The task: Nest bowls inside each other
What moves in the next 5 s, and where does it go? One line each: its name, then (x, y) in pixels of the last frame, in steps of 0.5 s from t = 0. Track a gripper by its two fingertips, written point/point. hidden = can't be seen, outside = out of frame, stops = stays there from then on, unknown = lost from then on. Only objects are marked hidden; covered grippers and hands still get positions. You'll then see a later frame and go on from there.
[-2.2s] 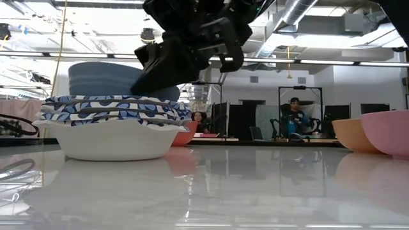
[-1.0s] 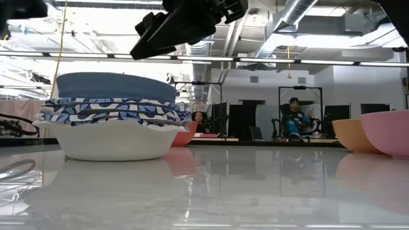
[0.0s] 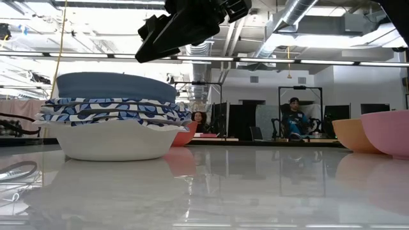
off-white round bowl: hidden hidden (6, 20) (28, 19) (63, 16) (98, 13) (106, 18) (116, 17) (127, 15) (131, 30) (127, 46)
robot's left gripper: outside outside outside (66, 30)/(66, 30) (95, 45)/(95, 45) (114, 38)/(114, 38) (115, 40)/(115, 40) (123, 40)/(123, 40) (127, 26)/(124, 12) outside outside
robot's right gripper: (158, 46)/(139, 57) (162, 48)/(143, 59) (185, 9)/(159, 24) outside outside outside outside (154, 6)/(152, 6) (157, 15)/(156, 15) (155, 24)/(154, 24) (151, 43)/(151, 43)

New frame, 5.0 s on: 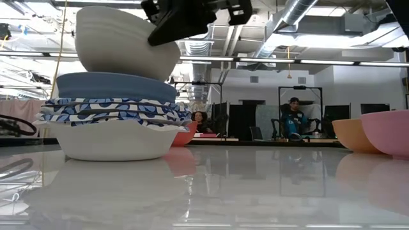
blue bowl: (116, 100) (116, 100) (122, 103) (124, 104) (123, 106) stops
off-white round bowl: (127, 46) (121, 58) (124, 75) (125, 83) (124, 90) (123, 95) stops
red bowl: (176, 132) (176, 132) (176, 132) (176, 132) (176, 132) (176, 132) (176, 132) (180, 132) (188, 131) (180, 97) (165, 65)
white scalloped bowl: (112, 139) (112, 139) (119, 139) (121, 139) (119, 139) stops
blue-and-white patterned bowls: (114, 119) (114, 119) (120, 121) (123, 122) (120, 122) stops
robot's left gripper: outside outside outside outside outside (106, 13)/(104, 4) (101, 27)/(101, 21) (101, 27)/(101, 21) (101, 27)/(101, 21) (99, 31)/(101, 26) (100, 35)/(103, 30)
robot's right gripper: (151, 43)/(151, 43) (152, 53)/(151, 53) (155, 78)/(151, 78) (161, 74)/(148, 77) (169, 66)/(159, 67) (175, 80)/(169, 81) (179, 118)/(177, 116) (185, 124)/(183, 123) (188, 133)/(188, 133) (188, 101)/(188, 101) (170, 71)/(170, 71)

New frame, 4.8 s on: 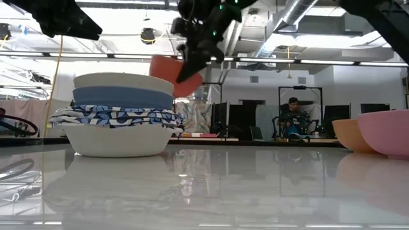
red bowl: (175, 77) (152, 53) (141, 46) (135, 51) (136, 67) (132, 70) (131, 75) (129, 80) stops
robot's left gripper: (100, 34)/(102, 29) (102, 33)/(104, 27) (90, 42)/(91, 39) (90, 54)/(90, 54) stops
robot's right gripper: (178, 80)/(178, 80) (162, 60)/(162, 60) (154, 44)/(154, 44) (158, 70)/(158, 70) (165, 86)/(164, 86) (162, 82)/(155, 81) (159, 54)/(142, 51) (188, 46)/(176, 47) (241, 41)/(240, 43) (307, 63)/(309, 63) (334, 101)/(340, 99)

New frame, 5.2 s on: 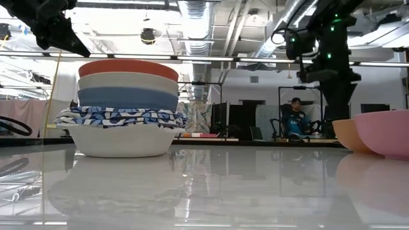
orange bowl: (364, 135) (355, 132) (346, 130) (313, 118) (263, 108) (218, 102) (184, 92) (162, 77) (147, 62) (138, 52) (137, 50)
robot's right gripper: (334, 113)/(341, 111) (340, 134)/(347, 131) (338, 132)/(338, 132) (294, 109)/(294, 109) (250, 101)/(250, 101) (206, 96)/(206, 96) (184, 87)/(184, 87) (174, 78)/(174, 78) (170, 72)/(169, 71) (168, 64)/(168, 63) (167, 58)/(167, 58)

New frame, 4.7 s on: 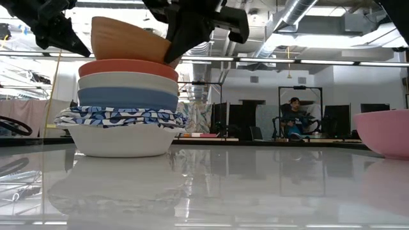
orange bowl: (135, 49) (137, 51) (135, 53) (133, 55) (130, 57) (128, 58) (128, 64) (128, 72) stops
robot's right gripper: (168, 62)/(167, 61) (168, 55)/(168, 55) (167, 53)/(163, 53) (165, 49)/(155, 51) (168, 16)/(150, 21) (153, 30)/(152, 30) (153, 36)/(153, 36) (174, 26)/(174, 26) (246, 53)/(246, 53) (294, 78)/(294, 78) (339, 101)/(339, 101)

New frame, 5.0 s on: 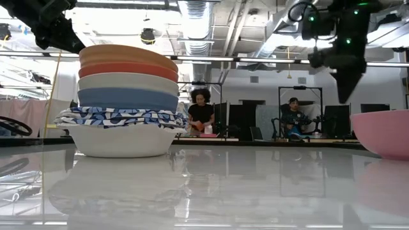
pink bowl: (396, 134) (396, 134) (396, 134) (391, 134) (361, 123) (310, 102) (263, 91) (211, 78) (178, 52) (156, 28) (150, 21)
robot's right gripper: (339, 101)/(339, 101) (357, 108)/(356, 108) (375, 122)/(369, 120) (377, 127)/(375, 126) (352, 114)/(352, 114) (310, 86)/(310, 86) (267, 84)/(267, 84) (217, 75)/(217, 75) (183, 49)/(183, 49) (156, 17)/(155, 17) (153, 20)/(153, 20)

